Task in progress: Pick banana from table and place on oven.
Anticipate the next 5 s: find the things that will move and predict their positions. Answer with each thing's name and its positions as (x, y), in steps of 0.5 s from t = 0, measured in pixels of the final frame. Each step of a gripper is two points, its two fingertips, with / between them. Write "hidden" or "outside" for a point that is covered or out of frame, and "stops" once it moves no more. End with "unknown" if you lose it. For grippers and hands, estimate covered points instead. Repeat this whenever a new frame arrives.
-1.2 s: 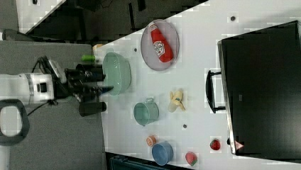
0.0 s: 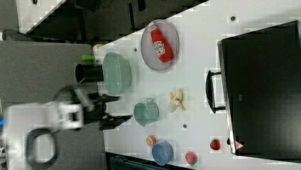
plush peeled banana: (176, 101) (176, 101) (175, 101) (174, 101) (172, 95) (155, 94) (121, 99) (115, 104) (167, 102) (218, 100) (252, 98)
black robot gripper: (132, 116)/(119, 98) (149, 117)/(136, 101) (166, 118)/(153, 105) (183, 118)/(170, 108) (178, 107)/(168, 101) (161, 104)/(151, 99) (130, 110)/(116, 105) (126, 117)/(110, 111) (178, 118)/(161, 111) (229, 119)/(212, 111) (256, 118)/(243, 109)

